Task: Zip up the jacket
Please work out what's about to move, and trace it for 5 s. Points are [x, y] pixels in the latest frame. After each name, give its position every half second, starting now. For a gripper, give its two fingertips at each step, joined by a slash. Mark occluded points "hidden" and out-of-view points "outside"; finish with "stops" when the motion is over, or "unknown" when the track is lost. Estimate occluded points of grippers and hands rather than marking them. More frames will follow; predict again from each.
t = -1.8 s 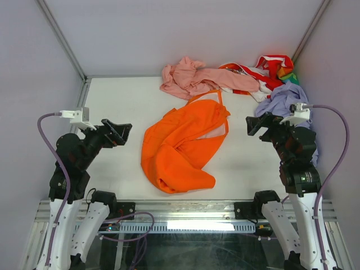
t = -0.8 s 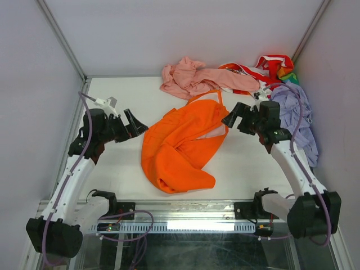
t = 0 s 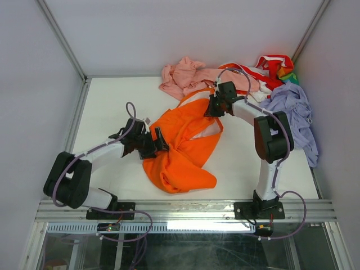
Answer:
orange zip jacket: [183, 143] [194, 115] [185, 121] [179, 126] [178, 128] [179, 127] [181, 127] [181, 128] [187, 125] [189, 129] [190, 130]
robot's left gripper: [156, 156]/[170, 149] [174, 119]/[185, 114] [154, 120]/[168, 114] [126, 133]/[141, 124] [128, 140]/[143, 131] [127, 142]/[143, 134] [127, 144]/[143, 135] [138, 134]/[140, 133] [199, 121]/[199, 121] [194, 126]/[202, 128] [147, 125]/[162, 121]
robot's right gripper: [205, 115]/[206, 115] [197, 78]/[197, 78] [177, 123]/[181, 119] [180, 134]/[193, 126] [160, 122]/[174, 118] [202, 111]/[202, 111] [238, 122]/[252, 126] [208, 120]/[223, 120] [212, 113]/[228, 112] [219, 111]/[237, 110] [202, 120]/[218, 118]

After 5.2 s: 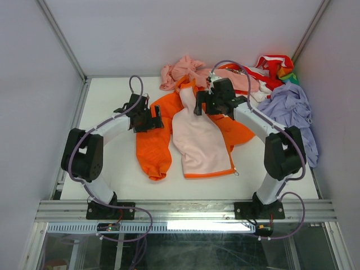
orange zip jacket: [190, 130] [197, 126] [200, 125] [198, 126] [196, 123] [190, 119] [189, 120] [191, 123] [185, 123] [176, 119] [167, 118]
robot's left gripper: [146, 130]/[163, 127] [140, 131]/[156, 128] [131, 126]/[147, 122] [175, 107]/[190, 107] [181, 113]/[182, 113] [118, 77]/[118, 77] [181, 139]/[185, 141] [190, 142]/[202, 150] [181, 128]/[194, 130] [149, 127]/[163, 128] [155, 123]/[171, 123]
robot's right gripper: [195, 112]/[210, 111] [222, 104]/[222, 104] [240, 101]/[240, 101] [233, 108]/[233, 108] [234, 104]/[234, 104] [237, 84]/[237, 84] [196, 98]/[204, 97] [223, 116]/[237, 117] [222, 128]/[237, 128] [183, 133]/[192, 130] [198, 130]/[210, 128]

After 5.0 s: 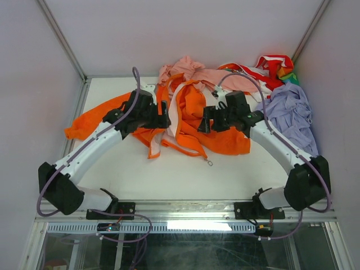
robot's left gripper: [154, 123]/[170, 123] [177, 153]/[191, 149] [192, 146]/[197, 144] [183, 119]/[184, 119] [184, 121]/[185, 122] [184, 126]/[184, 126] [178, 128]/[184, 132] [176, 131]/[179, 132] [177, 131]/[177, 131] [177, 134]/[177, 134] [178, 133]/[179, 133]
robot's right gripper: [198, 130]/[210, 128] [202, 137]/[215, 137] [203, 138]/[215, 137] [197, 137]/[206, 131] [188, 140]/[192, 132] [185, 141]/[186, 138] [181, 140]/[181, 140] [177, 136]/[177, 136] [173, 140]/[178, 137] [171, 146]/[176, 143] [171, 145]/[173, 144]

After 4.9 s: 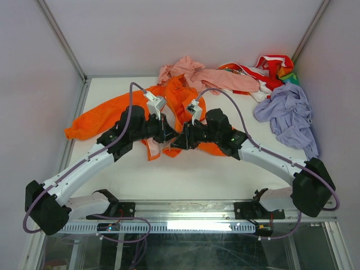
orange zip jacket: [160, 117] [160, 117] [161, 117] [162, 117] [164, 117] [171, 104] [168, 114] stops
robot's left gripper: [178, 133]/[179, 133] [176, 133]/[177, 134] [161, 127]/[171, 129] [145, 144]/[158, 142] [142, 136]/[142, 136] [93, 64]/[93, 64] [157, 127]/[157, 128] [175, 149]/[186, 150] [157, 150]/[168, 149] [167, 143]/[174, 142] [175, 142]/[182, 142]
robot's right gripper: [171, 145]/[173, 144] [171, 146]/[171, 146] [181, 131]/[181, 131] [187, 130]/[187, 130] [199, 118]/[199, 118] [222, 73]/[222, 73] [205, 122]/[205, 122] [205, 135]/[205, 135] stops

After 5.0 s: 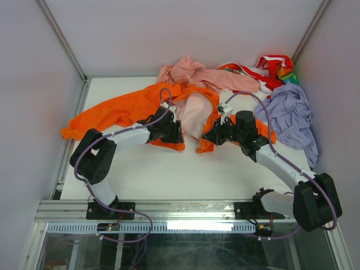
orange zip jacket: [166, 115] [166, 115] [166, 114] [165, 117] [165, 121] stops
robot's left gripper: [175, 141]/[182, 141] [178, 141]/[178, 141] [175, 126]/[175, 126] [176, 128]/[176, 129] stops
robot's right gripper: [203, 136]/[203, 136] [202, 136]/[202, 136] [196, 137]/[196, 137] [190, 138]/[190, 138] [185, 143]/[185, 143] stops

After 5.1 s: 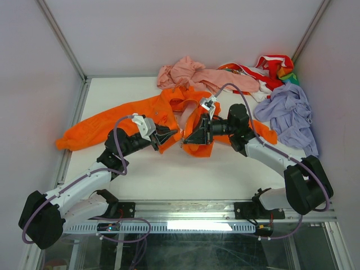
robot's right gripper: [183, 141]/[183, 141] [183, 141]/[183, 141] [183, 140]/[183, 140] [183, 140]/[183, 140] [181, 138]/[181, 138] [180, 137]/[180, 137] [180, 137]/[180, 137] [180, 134]/[180, 134] [178, 130]/[178, 130] [178, 132]/[178, 132] [178, 127]/[178, 127]

